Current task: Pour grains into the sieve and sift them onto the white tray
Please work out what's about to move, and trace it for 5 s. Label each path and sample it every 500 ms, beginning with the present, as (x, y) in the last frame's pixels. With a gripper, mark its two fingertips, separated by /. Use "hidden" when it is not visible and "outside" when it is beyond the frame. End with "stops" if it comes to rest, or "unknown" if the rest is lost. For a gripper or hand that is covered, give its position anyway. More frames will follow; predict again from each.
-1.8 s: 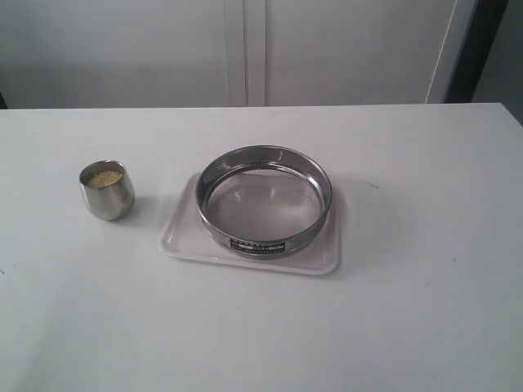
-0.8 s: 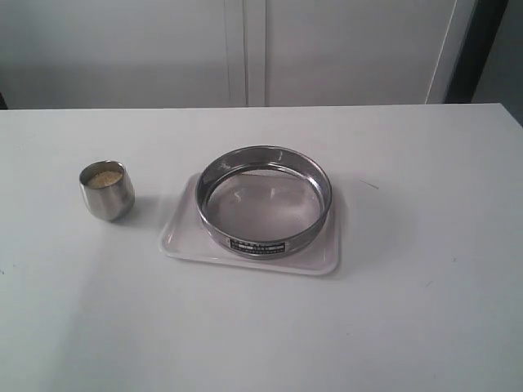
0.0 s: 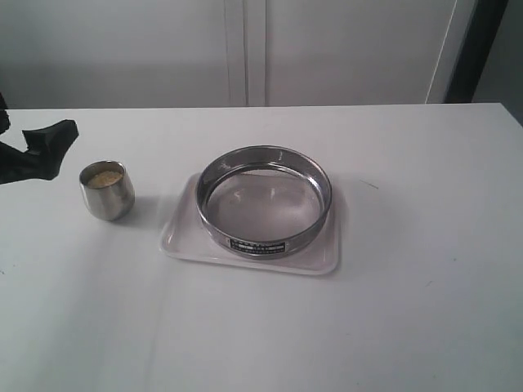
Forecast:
small steel cup: (107, 190) (108, 190) (109, 190) (109, 189) (109, 188) (109, 188) (109, 188) (109, 188) (108, 188) (107, 187) (101, 172)
yellow grains: (105, 182) hidden hidden hidden hidden hidden hidden (106, 180) (106, 180) (105, 180) (99, 165)
robot's left gripper: (11, 118)/(76, 120) (60, 128)/(116, 133) (77, 150)/(128, 154) (83, 150)/(132, 155) (84, 148)/(134, 155) (87, 137)/(136, 142) (91, 157)/(139, 163) (87, 167)/(136, 172) (93, 179)/(142, 185) (98, 179)/(138, 186) (92, 168)/(134, 178)

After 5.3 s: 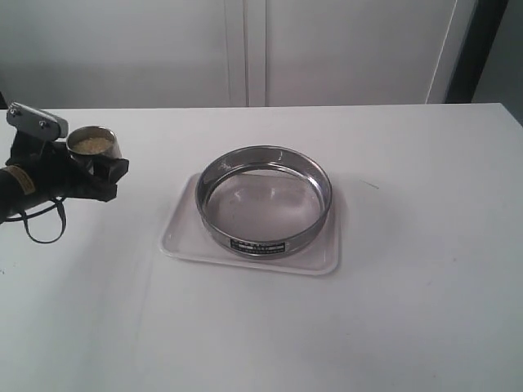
small steel cup: (96, 158) (79, 115) (100, 117) (120, 118) (145, 126) (166, 135) (178, 140) (190, 145) (198, 148) (202, 151) (204, 150)
yellow grains: (93, 150) (78, 108) (98, 109) (119, 111) (145, 120) (169, 130) (183, 136) (198, 142) (209, 146) (214, 149) (217, 150)
robot's left gripper: (85, 144)/(129, 156) (68, 106)/(117, 119) (60, 83)/(112, 100) (113, 106)/(165, 130) (125, 107)/(180, 136) (162, 118)/(216, 150) (174, 130)/(226, 160) (176, 129)/(225, 162) (186, 123)/(226, 166) (196, 123)/(231, 168) (193, 120)/(227, 166)

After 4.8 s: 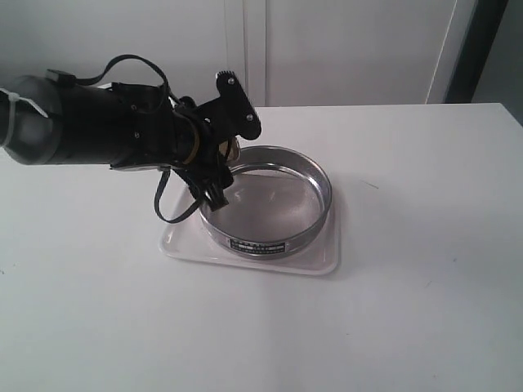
small steel cup: (203, 153) (205, 146) (209, 157) (211, 157) (215, 161) stops
yellow grains: (217, 151) (218, 148) (223, 160) (226, 161) (230, 167) (235, 175) (239, 181) (243, 188) (247, 201) (248, 206) (249, 208)
robot's left gripper: (196, 125)/(230, 171) (196, 119)/(228, 166) (201, 130)/(229, 179) (204, 129)/(229, 178) (205, 131)/(229, 180) (214, 137)/(231, 189) (216, 137)/(228, 190) (220, 135)/(230, 188) (218, 141)/(225, 194) (216, 141)/(221, 194) (216, 141)/(220, 194)

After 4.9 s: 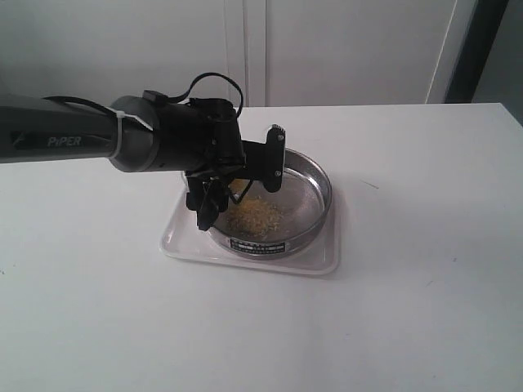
small steel cup: (215, 164) (215, 164) (216, 164) (220, 164) (219, 161) (219, 156) (219, 152) (220, 144) (226, 134) (234, 124) (236, 109)
robot's left gripper: (216, 141)/(220, 194) (216, 141)/(219, 194) (221, 137)/(221, 191) (225, 133)/(223, 187) (225, 128)/(221, 182) (228, 125)/(218, 178) (232, 122)/(217, 174) (235, 108)/(215, 160) (242, 101)/(218, 150) (255, 93)/(223, 139) (264, 78)/(223, 119)

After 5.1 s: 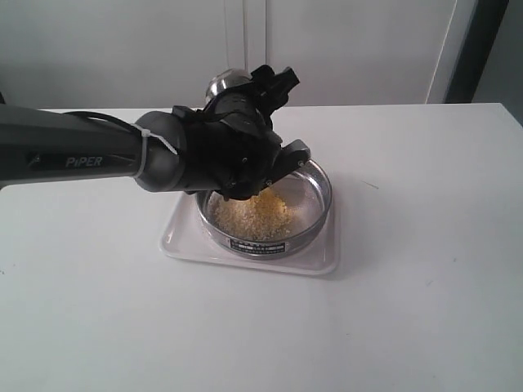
small steel cup: (235, 106) (234, 106) (222, 98) (215, 94) (210, 85) (184, 78) (121, 87) (51, 122) (28, 153) (37, 176) (44, 196)
robot's left gripper: (264, 76)/(222, 116) (261, 75)/(221, 117) (249, 64)/(209, 109) (229, 59)/(203, 115) (211, 53)/(231, 116) (189, 58)/(237, 96) (112, 76)/(167, 92) (11, 132)/(68, 132) (9, 152)/(65, 150) (18, 171)/(73, 175) (23, 184)/(77, 189)

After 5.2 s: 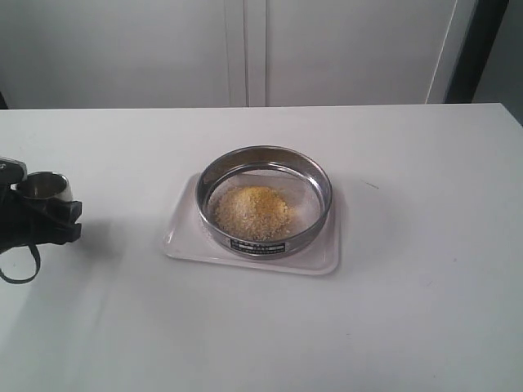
small steel cup: (47, 203) (45, 208) (44, 213) (43, 217) stops
robot's left gripper: (27, 196)/(81, 200) (29, 206)/(81, 210) (26, 207)/(85, 212) (9, 185)/(74, 191) outside/(45, 160) outside outside outside outside stops

